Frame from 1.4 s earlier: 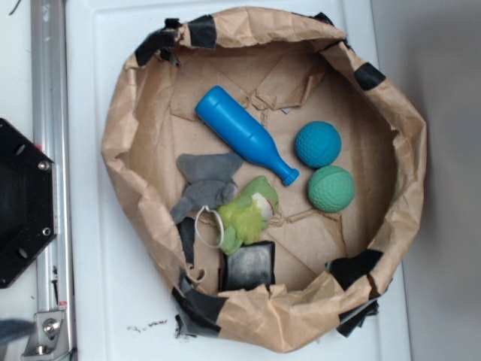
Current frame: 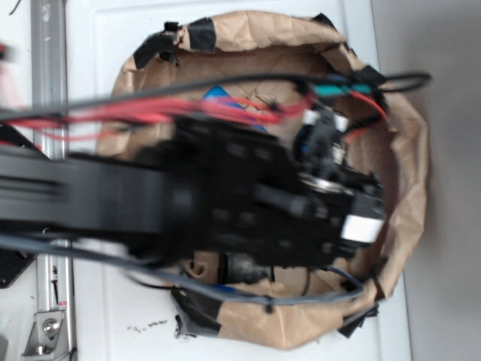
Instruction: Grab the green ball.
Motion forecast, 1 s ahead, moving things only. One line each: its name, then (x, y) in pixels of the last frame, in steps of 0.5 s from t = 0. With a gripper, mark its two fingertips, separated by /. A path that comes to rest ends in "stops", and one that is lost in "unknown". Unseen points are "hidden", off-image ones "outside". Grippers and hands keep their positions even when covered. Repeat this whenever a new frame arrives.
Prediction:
robot's right gripper: (326, 152)/(307, 222) (357, 172)/(329, 232) (319, 177)/(301, 220)

